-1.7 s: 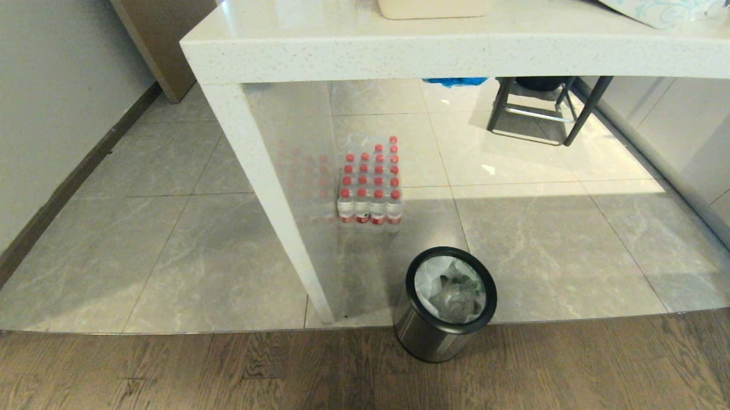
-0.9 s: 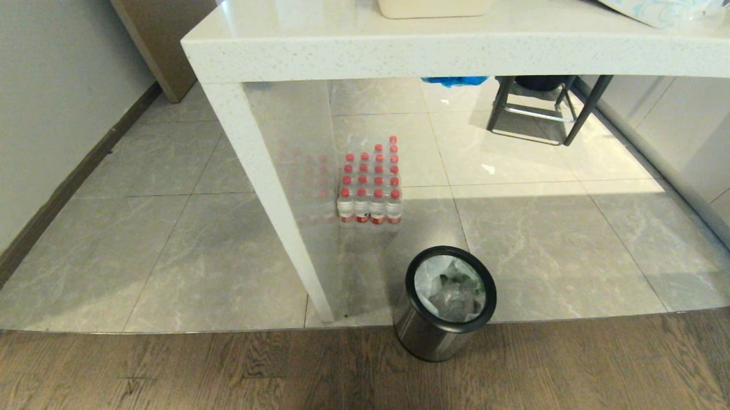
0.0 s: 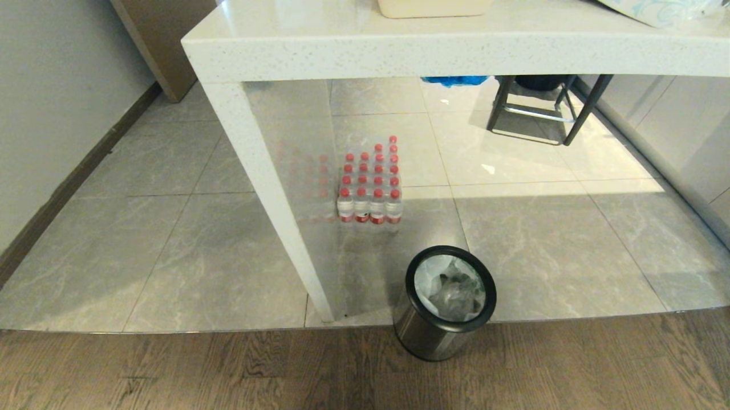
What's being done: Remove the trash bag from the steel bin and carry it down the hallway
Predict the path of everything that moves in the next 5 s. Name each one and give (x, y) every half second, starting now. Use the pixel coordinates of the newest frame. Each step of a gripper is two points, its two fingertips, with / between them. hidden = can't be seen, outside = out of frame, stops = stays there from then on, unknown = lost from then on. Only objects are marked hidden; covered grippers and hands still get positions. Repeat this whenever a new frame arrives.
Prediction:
robot's right gripper: outside outside outside (667, 332)/(669, 332) (611, 296)/(613, 296) (545, 289)/(546, 289) (511, 281)/(513, 280) (487, 281)/(508, 281) (474, 291)/(508, 289) (468, 292)/(507, 291) (479, 294)/(494, 293)

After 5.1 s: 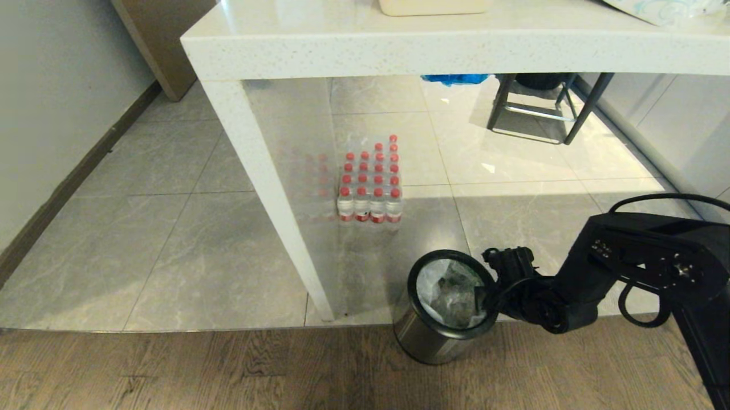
steel bin outer shell with black rim: (446, 307) (452, 303) (467, 295) (495, 279) (540, 265) (599, 253) (651, 251) (651, 263) (640, 266) (619, 275) (600, 288)
white plastic trash bag: (452, 294) (454, 293) (458, 293) (466, 295) (469, 297) (468, 299) (466, 300) (460, 298) stops
robot's right gripper: (482, 294)/(492, 294) (484, 284)/(494, 284) (497, 268)/(507, 268) (535, 249)/(547, 249) (601, 231)/(616, 232) (677, 241)/(696, 244) outside outside (720, 251)/outside (681, 267)/(694, 274) (649, 273)/(660, 279)

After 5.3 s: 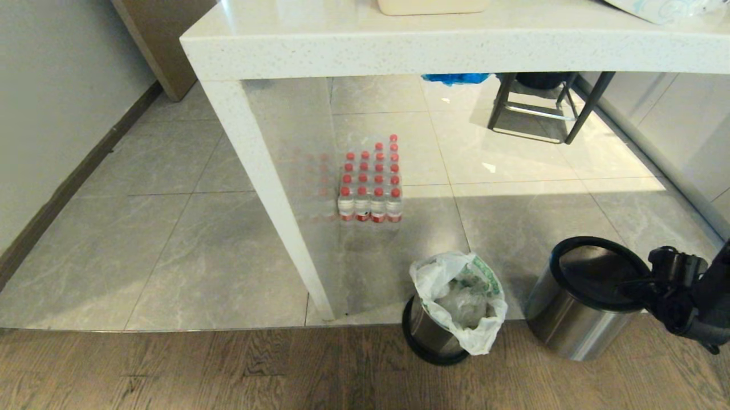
robot's right gripper: (640, 282)/(651, 288) (634, 284)/(657, 295) (656, 268)/(700, 288) (671, 270)/(672, 270) (607, 301)/(608, 301) (547, 316)/(548, 316) (523, 338)/(524, 338) (509, 343)/(510, 343) (498, 332)/(499, 332) (500, 317)/(502, 317) (508, 311)/(509, 311)

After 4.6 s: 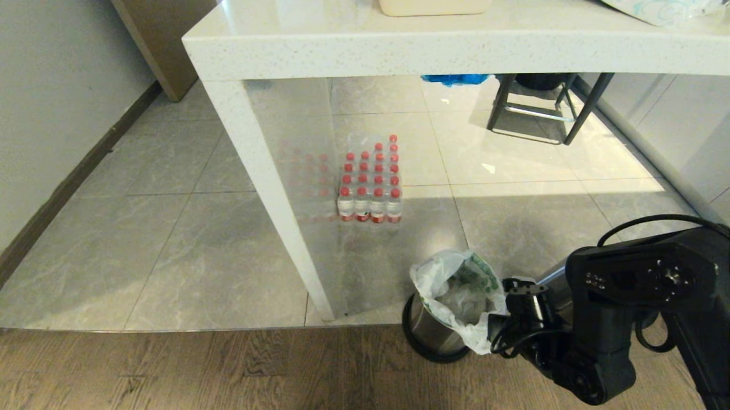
robot's right gripper: (502, 316)/(503, 316) (509, 321)/(510, 321) (500, 328)/(501, 328) (494, 326)/(495, 326) (495, 314)/(496, 315) (491, 304)/(492, 305) (484, 283)/(485, 283) (468, 301)/(469, 302) (473, 297)/(474, 298) (487, 310)/(488, 310) (481, 309)/(497, 320)

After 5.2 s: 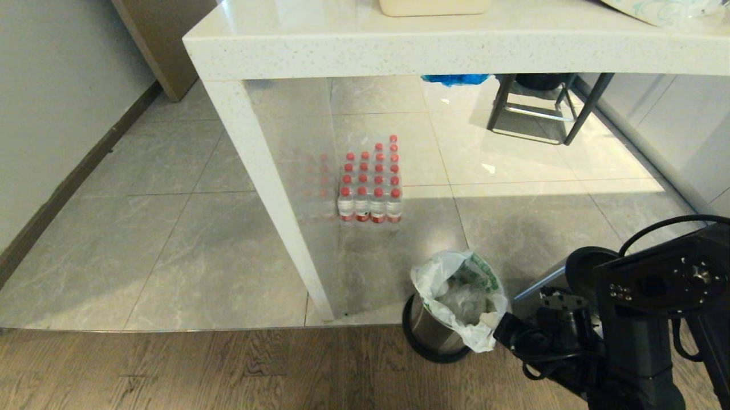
robot's right gripper: (483, 317)/(505, 333) (480, 338)/(513, 358) (477, 340)/(518, 356) (468, 316)/(507, 336) (464, 295)/(500, 317) (460, 286)/(494, 311) (461, 277)/(494, 302) (462, 270)/(495, 296) (461, 285)/(494, 312) (453, 295)/(487, 319) (452, 309)/(491, 329)

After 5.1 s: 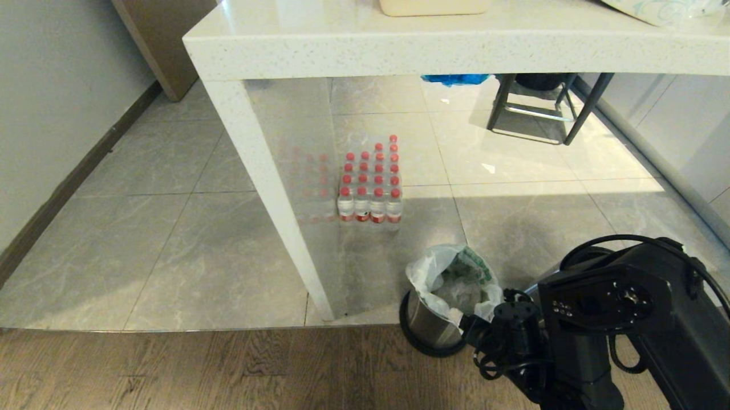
robot's right gripper: (452, 311)/(491, 330) (450, 306)/(489, 324) (453, 292)/(490, 312) (457, 283)/(493, 306) (461, 294)/(499, 317) (457, 292)/(493, 315) (454, 286)/(490, 308) (453, 277)/(488, 299) (452, 279)/(488, 301) (446, 289)/(490, 298) (451, 313)/(500, 311)

